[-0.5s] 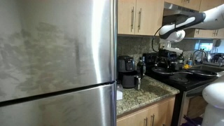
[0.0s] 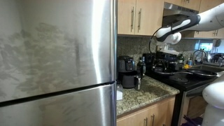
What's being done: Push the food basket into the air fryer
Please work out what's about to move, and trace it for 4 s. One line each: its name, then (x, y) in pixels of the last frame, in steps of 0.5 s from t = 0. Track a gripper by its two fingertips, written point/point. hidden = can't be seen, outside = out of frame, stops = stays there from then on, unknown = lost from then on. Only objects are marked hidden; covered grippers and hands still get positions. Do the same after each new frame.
black air fryer basket with silver handle: (131, 81) (131, 81) (130, 80) (128, 79) (127, 78) stops
black robot gripper: (153, 70)/(164, 71) (144, 75)/(154, 76) (136, 79)/(144, 79) (133, 77)/(138, 76) (131, 75)/(135, 75) (130, 73)/(134, 73) (129, 73)/(133, 73) (129, 72)/(134, 73) (132, 70)/(137, 71)

